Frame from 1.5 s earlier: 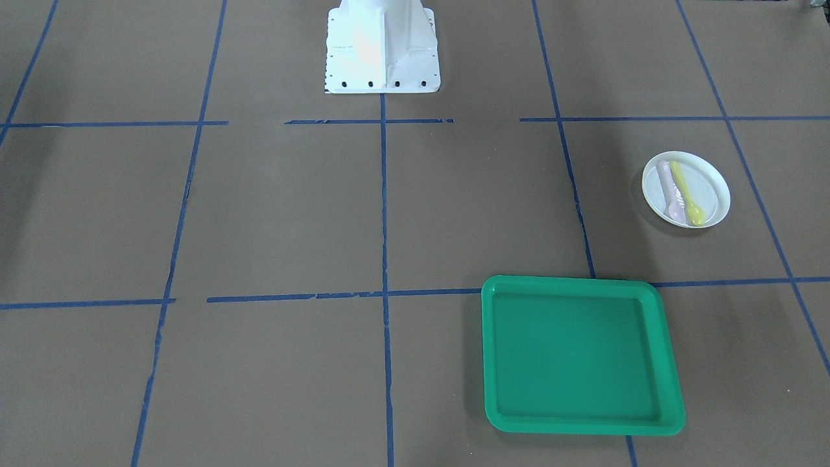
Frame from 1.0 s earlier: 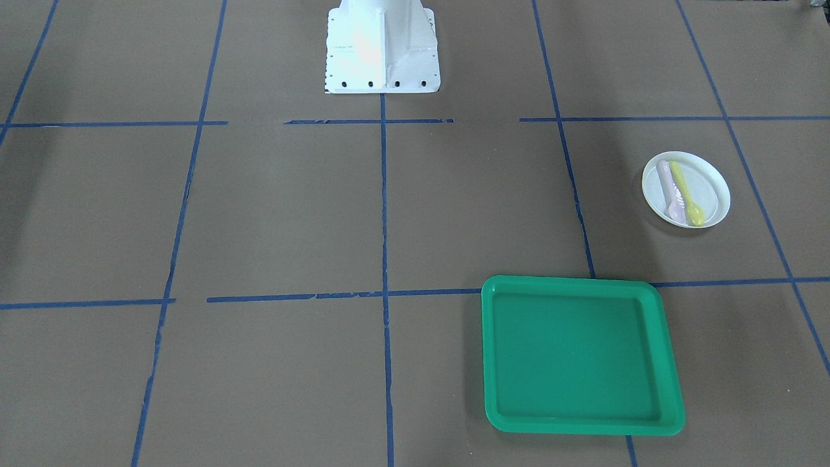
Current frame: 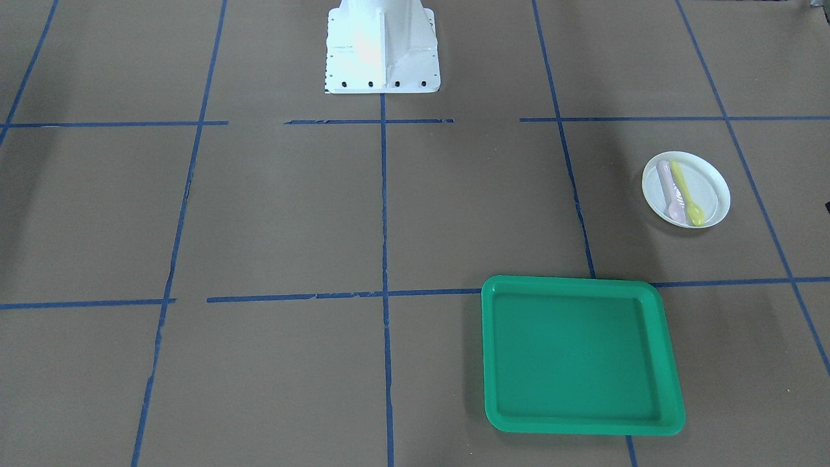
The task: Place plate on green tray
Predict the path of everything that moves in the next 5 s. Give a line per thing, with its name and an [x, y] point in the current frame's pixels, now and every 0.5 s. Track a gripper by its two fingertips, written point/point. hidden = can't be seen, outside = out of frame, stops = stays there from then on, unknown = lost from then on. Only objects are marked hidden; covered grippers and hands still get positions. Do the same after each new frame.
white plate: [686, 189] [686, 189] [686, 189] [686, 189] [686, 189] [686, 189] [686, 189] [686, 189] [687, 189] [687, 189] [686, 218]
yellow plastic spoon: [687, 195] [687, 195] [687, 195] [687, 195] [687, 195] [687, 195] [687, 195] [687, 195] [688, 195] [689, 195] [687, 222]
pink plastic spoon: [670, 192] [670, 192] [670, 192] [670, 192] [670, 192] [670, 192] [670, 192] [670, 192] [672, 192] [673, 192] [671, 222]
robot's left gripper: outside [794, 220]/[753, 214] [752, 220]/[713, 213] [743, 218]/[707, 209] [739, 208]/[712, 201] [739, 206]/[713, 198] [738, 206]/[714, 198] [735, 205]/[713, 199] [730, 205]/[716, 200] [723, 201]/[722, 201] [737, 186]/[736, 186]

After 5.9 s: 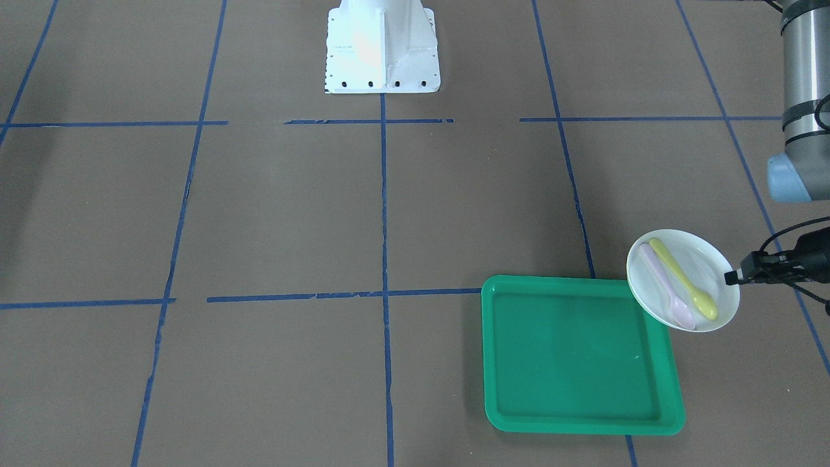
white plate: [683, 280] [639, 332] [612, 339] [587, 340] [572, 341] stops
yellow plastic spoon: [685, 280] [646, 331] [619, 337] [593, 338] [577, 339] stops
pink plastic spoon: [668, 287] [626, 339] [599, 347] [575, 350] [560, 352] stops
robot's left gripper: [728, 278]/[727, 278] [693, 329]/[692, 329] [631, 337]/[630, 337] [623, 335]/[621, 335] [668, 331]/[633, 324] [735, 285]/[698, 277] [786, 244]/[747, 232] [820, 194]/[781, 183] [818, 163]/[780, 156] outside/[803, 140] outside/[824, 139]

